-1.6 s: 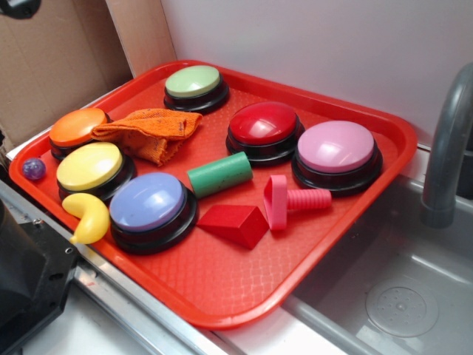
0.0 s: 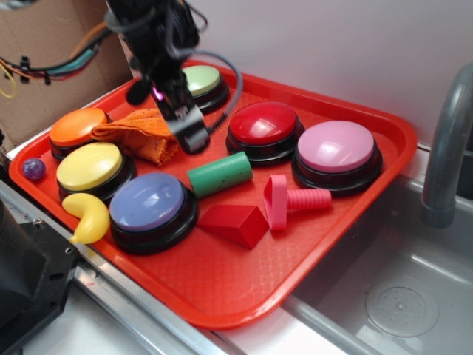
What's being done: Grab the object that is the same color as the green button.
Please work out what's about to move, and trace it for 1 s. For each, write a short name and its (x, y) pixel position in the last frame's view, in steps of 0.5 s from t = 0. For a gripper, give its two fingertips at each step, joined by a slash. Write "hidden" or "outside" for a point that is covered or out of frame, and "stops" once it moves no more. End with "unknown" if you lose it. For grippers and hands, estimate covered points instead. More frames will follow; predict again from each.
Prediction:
green cylinder: (220, 175) (220, 173) (214, 167)
red triangular block: (236, 224) (247, 235) (250, 237)
robot's right gripper: (178, 105)/(201, 140) (206, 162)/(228, 196) (206, 164)/(225, 191)

